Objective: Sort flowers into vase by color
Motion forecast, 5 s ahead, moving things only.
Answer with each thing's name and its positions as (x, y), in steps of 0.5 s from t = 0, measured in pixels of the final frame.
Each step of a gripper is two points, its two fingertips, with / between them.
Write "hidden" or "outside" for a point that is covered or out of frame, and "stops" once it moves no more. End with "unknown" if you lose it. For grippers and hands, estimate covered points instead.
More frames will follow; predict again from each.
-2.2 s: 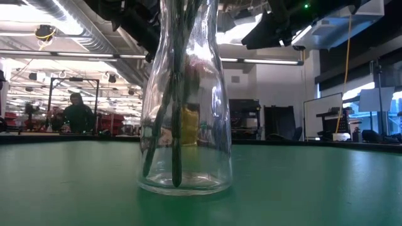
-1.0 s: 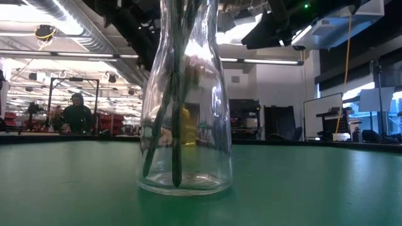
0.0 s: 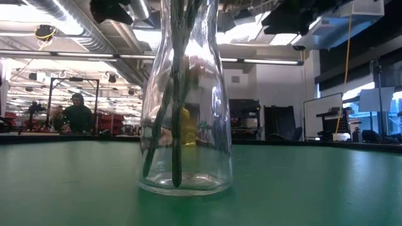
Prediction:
flower with leafy green stem: hidden hidden hidden hidden hidden hidden (342, 75) (323, 63) (291, 41) (259, 20) (257, 20)
robot's left gripper: (132, 23)/(129, 6) (102, 59)/(93, 33) (54, 59)/(29, 16) (56, 52)/(30, 5) (61, 46)/outside (63, 47)/outside (100, 11)/outside outside (196, 17)/outside (228, 18)/outside (232, 25)/(238, 6)
robot's right gripper: (260, 26)/(264, 34) (268, 31)/(270, 39) (322, 45)/(311, 62) outside outside outside outside (305, 51)/(304, 51) (261, 30)/(261, 30) (253, 26)/(253, 26) (250, 24)/(250, 23)

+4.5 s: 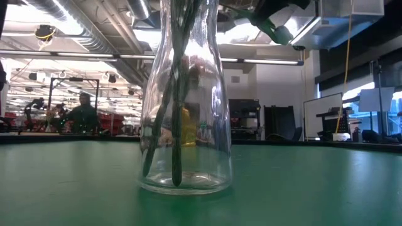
flower with leafy green stem: (259, 20) (257, 20) (255, 19) (251, 16) (246, 10) (242, 6) hidden hidden hidden hidden (192, 7)
robot's left gripper: (228, 18)/outside (232, 25)/(238, 6) (234, 23)/(238, 7) (234, 17)/(234, 16) (231, 23)/(232, 23) outside outside outside outside outside outside
robot's right gripper: (253, 26)/(253, 26) (250, 24)/(250, 23) (249, 23)/(249, 23) (247, 22)/(247, 21) outside outside outside outside outside outside outside

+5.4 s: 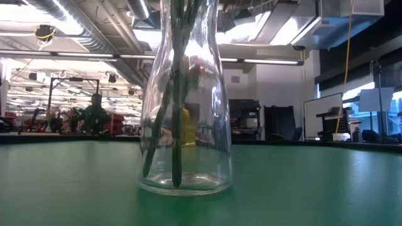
clear glass vase: (187, 95) (187, 95) (187, 95) (187, 95) (187, 95) (187, 95) (187, 95) (187, 95) (176, 96) (163, 96) (152, 97)
flower with leafy green stem: (192, 9) (192, 9) (191, 11) (190, 13) (190, 13) (188, 18) (184, 29) (180, 46) (167, 62) (151, 76) (138, 88)

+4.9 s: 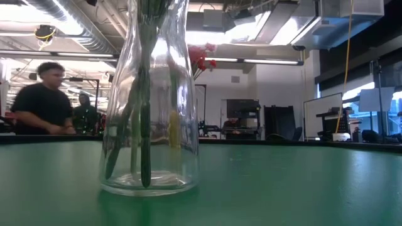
flower with light green stem: hidden hidden hidden hidden hidden (81, 200) (74, 192) hidden hidden hidden hidden
robot's left gripper: outside outside outside outside outside outside outside outside outside (133, 10)/(133, 10) outside

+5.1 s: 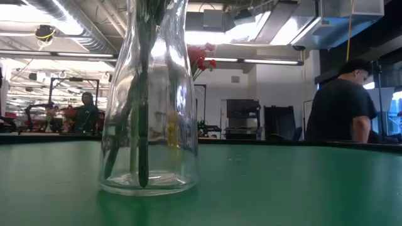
flower with light green stem: hidden hidden hidden hidden (107, 4) (111, 3) (114, 2) (115, 2) (115, 2) (111, 3) (106, 4)
robot's left gripper: outside outside outside outside (159, 1)/(159, 1) outside outside outside outside outside (154, 0)/outside

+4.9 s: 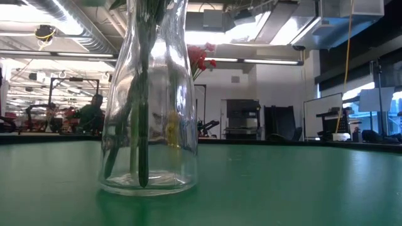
robot's left gripper: outside (156, 2)/outside outside outside outside outside outside outside outside outside outside
robot's right gripper: outside outside (210, 11)/(210, 11) outside outside outside outside outside outside outside outside

